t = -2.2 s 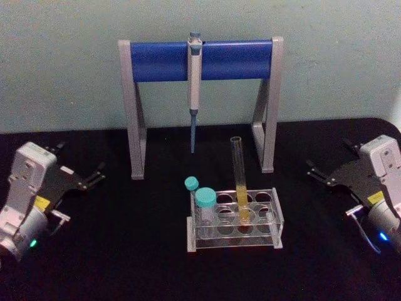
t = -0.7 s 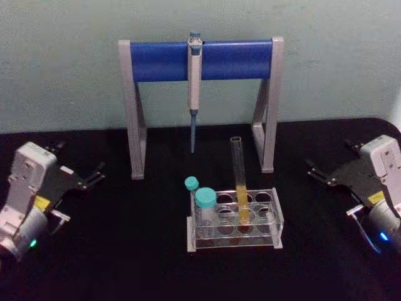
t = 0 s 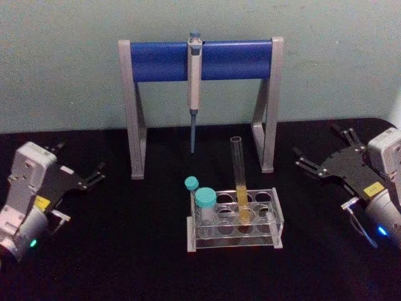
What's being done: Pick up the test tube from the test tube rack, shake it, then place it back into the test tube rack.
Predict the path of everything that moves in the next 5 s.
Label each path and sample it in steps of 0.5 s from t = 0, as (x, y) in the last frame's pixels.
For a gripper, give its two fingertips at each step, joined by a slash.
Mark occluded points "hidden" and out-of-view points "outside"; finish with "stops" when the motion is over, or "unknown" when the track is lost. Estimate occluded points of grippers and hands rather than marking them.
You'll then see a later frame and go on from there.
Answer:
robot's right gripper: (297, 149)/(333, 125) (262, 157)/(294, 128) (234, 161)/(263, 133) (224, 156)/(254, 133) (220, 159)/(251, 137) (220, 162)/(252, 141) (222, 161)/(254, 141) (223, 162)/(254, 141) (223, 162)/(254, 141) (227, 158)/(249, 144) (235, 154)/(243, 149)

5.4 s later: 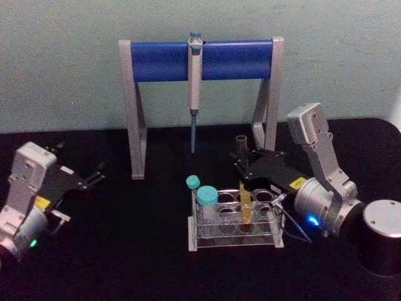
glass test tube with yellow liquid: (244, 182) (243, 179) (242, 165) (245, 150) (243, 143) (258, 137) (276, 132) (282, 129) (252, 138) (271, 157) (288, 139)
robot's right gripper: (235, 154)/(243, 149) (233, 153)/(241, 147) (235, 136)/(243, 131) (248, 116)/(257, 110) (241, 114)/(250, 109) (238, 133)/(245, 126) (279, 134)/(287, 126) (275, 102)/(285, 96) (244, 109)/(251, 103) (269, 133)/(276, 126) (280, 107)/(290, 100)

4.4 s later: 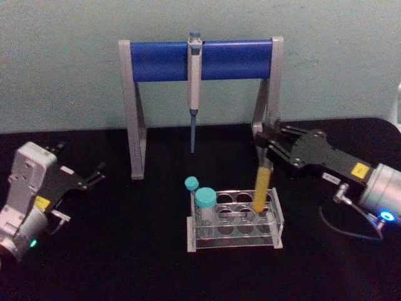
glass test tube with yellow liquid: (266, 162) (290, 137) (282, 146) (274, 155) (269, 146) (258, 143) (255, 157) (251, 161) (247, 163) (244, 167) (242, 172)
robot's right gripper: (260, 133)/(267, 126) (282, 112)/(291, 105) (245, 109)/(253, 102) (251, 137)/(257, 129) (271, 112)/(280, 105) (247, 121)/(254, 114) (250, 131)/(257, 124) (245, 133)/(252, 127) (240, 138)/(247, 131) (236, 143)/(243, 137) (234, 148)/(241, 142)

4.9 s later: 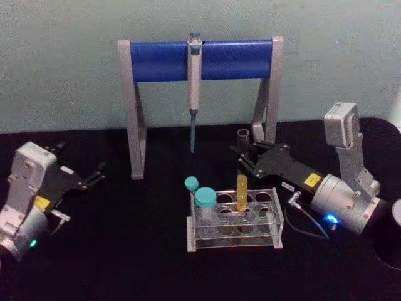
glass test tube with yellow liquid: (242, 171) (241, 176) (240, 182) (240, 184) stops
robot's right gripper: (235, 147)/(241, 141) (231, 152)/(238, 146) (229, 156)/(236, 150) (230, 157)/(236, 151) (230, 157)/(236, 151) (224, 161)/(240, 147) (219, 166)/(245, 143) (220, 162)/(247, 137) (257, 122)/(292, 102) (290, 147)/(326, 137) (286, 159)/(322, 148)

